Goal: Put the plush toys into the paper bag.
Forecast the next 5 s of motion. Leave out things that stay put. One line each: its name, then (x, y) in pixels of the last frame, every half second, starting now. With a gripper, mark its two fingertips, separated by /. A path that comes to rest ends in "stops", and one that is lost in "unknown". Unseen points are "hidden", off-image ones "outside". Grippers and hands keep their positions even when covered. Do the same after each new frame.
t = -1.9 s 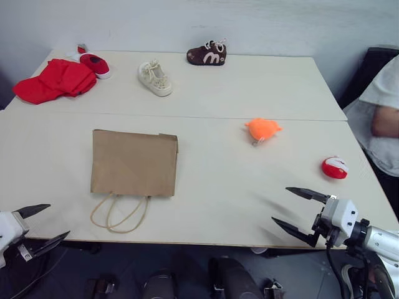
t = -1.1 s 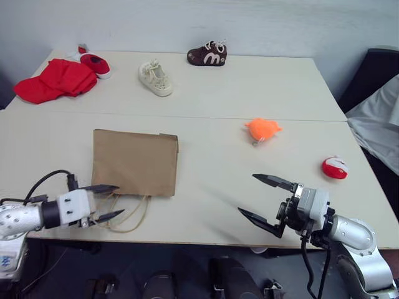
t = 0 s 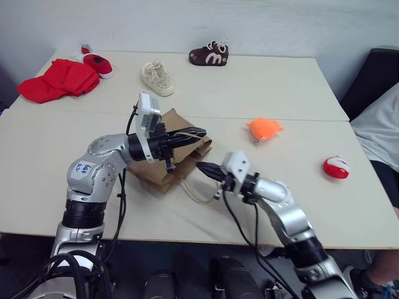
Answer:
brown paper bag: (169, 151) (172, 151) (178, 154) (182, 152) (185, 150) (186, 149) (187, 147) (188, 140) (189, 137) (194, 139) (195, 140)
orange plush toy: (264, 128) (263, 128) (264, 128) (262, 127) (250, 134) (230, 145) (210, 156) (193, 151) (185, 147) (186, 148) (190, 150)
left gripper: (206, 131)/(206, 134) (189, 85)/(189, 89) (199, 92)/(199, 95) (208, 95)/(208, 99) (211, 94)/(211, 98) (212, 94)/(212, 97) (213, 94)/(213, 97) (201, 71)/(202, 75) (198, 67)/(199, 70) (201, 72)/(201, 75) (208, 76)/(208, 79)
right gripper: (196, 163)/(196, 165) (182, 167)/(181, 170) (187, 167)/(184, 175) (256, 138)/(239, 156) (262, 130)/(245, 149) (239, 141)/(228, 155) (215, 153)/(212, 162) (193, 149)/(190, 159) (198, 136)/(188, 165) (346, 186)/(317, 203) (362, 151)/(332, 166)

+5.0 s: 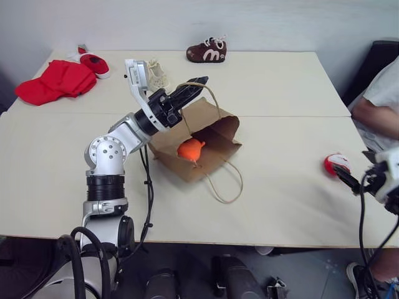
brown paper bag: (195, 140) (193, 139) (191, 137) (190, 136) (191, 139) (193, 139) (203, 138) (199, 142) (194, 142) (197, 142) (201, 145)
red and white plush toy: (337, 165) (288, 150) (239, 134) (208, 131) (206, 138) (206, 142) hidden hidden hidden hidden hidden
left gripper: (208, 76)/(208, 79) (208, 73)/(208, 76) (208, 70)/(209, 73) (207, 67)/(208, 70) (203, 65)/(203, 68) (201, 63)/(202, 66) (188, 46)/(189, 49) (177, 66)/(181, 70) (137, 119)/(148, 131) (156, 135)/(169, 151) (178, 142)/(187, 155)
right gripper: (362, 151)/(332, 166) (303, 139)/(282, 151) (243, 126)/(233, 137) (209, 130)/(204, 138) (230, 159)/(221, 165) (223, 178)/(219, 181) (234, 112)/(233, 116) (247, 115)/(246, 121) (243, 165)/(238, 178) (208, 174)/(206, 181) (200, 172)/(198, 177)

